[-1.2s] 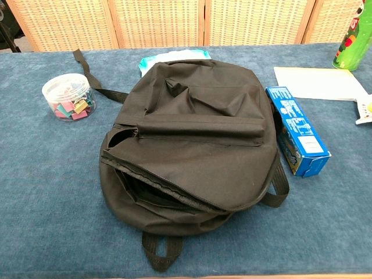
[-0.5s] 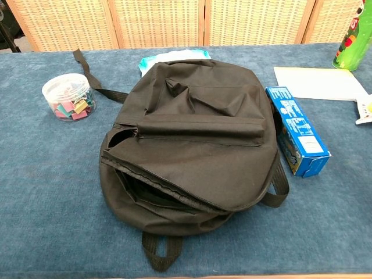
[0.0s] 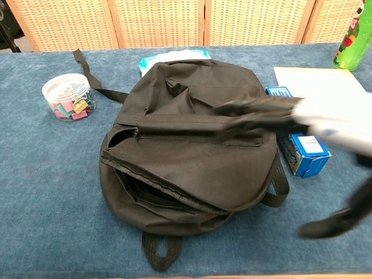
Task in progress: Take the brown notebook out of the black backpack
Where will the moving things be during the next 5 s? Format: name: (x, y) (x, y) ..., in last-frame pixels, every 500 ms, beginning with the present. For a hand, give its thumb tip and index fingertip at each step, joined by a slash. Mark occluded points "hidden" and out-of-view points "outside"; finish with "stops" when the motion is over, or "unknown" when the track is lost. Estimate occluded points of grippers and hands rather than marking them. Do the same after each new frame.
black backpack: (189, 146) (189, 146) (189, 146) (189, 146) (186, 140) (184, 135) (184, 135) (183, 136) (181, 136) stops
left robot hand: outside outside outside outside outside (27, 148)/(66, 69) (93, 168)/(135, 100) (151, 181)/(192, 126) (185, 181)/(221, 135) (197, 170)/(228, 131) (203, 155)/(228, 128)
right robot hand: (300, 232)/(216, 139) (157, 235)/(88, 153) (149, 195)/(99, 124) (164, 163)/(137, 123) (156, 96)/(145, 70) (153, 55)/(144, 26) (152, 56)/(145, 28) (142, 64)/(140, 39) (139, 61)/(137, 37) (140, 56)/(138, 33) (144, 51)/(143, 27)

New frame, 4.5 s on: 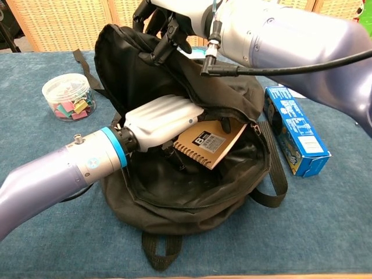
brown spiral notebook: (190, 126) (192, 122) (192, 119) (187, 114) (176, 103) (131, 78) (50, 56) (0, 81) (3, 113) (6, 120) (7, 121)
black backpack: (181, 135) (182, 133) (184, 132) (185, 131) (186, 132) (187, 136) (189, 138) (189, 139) (189, 140) (189, 141) (190, 144)
left robot hand: (198, 169)/(228, 131) (203, 154)/(229, 127) (204, 137)/(223, 120) (189, 115)/(201, 99) (160, 79)/(168, 59) (136, 45)/(142, 26) outside outside outside outside outside
right robot hand: (140, 55)/(138, 33) (145, 51)/(143, 27) (152, 46)/(151, 22) (166, 45)/(166, 21) (182, 47)/(182, 22) (195, 56)/(194, 32) (200, 62)/(200, 38) (200, 66)/(200, 42) (199, 71)/(197, 47) (219, 81)/(198, 47) (242, 93)/(200, 48)

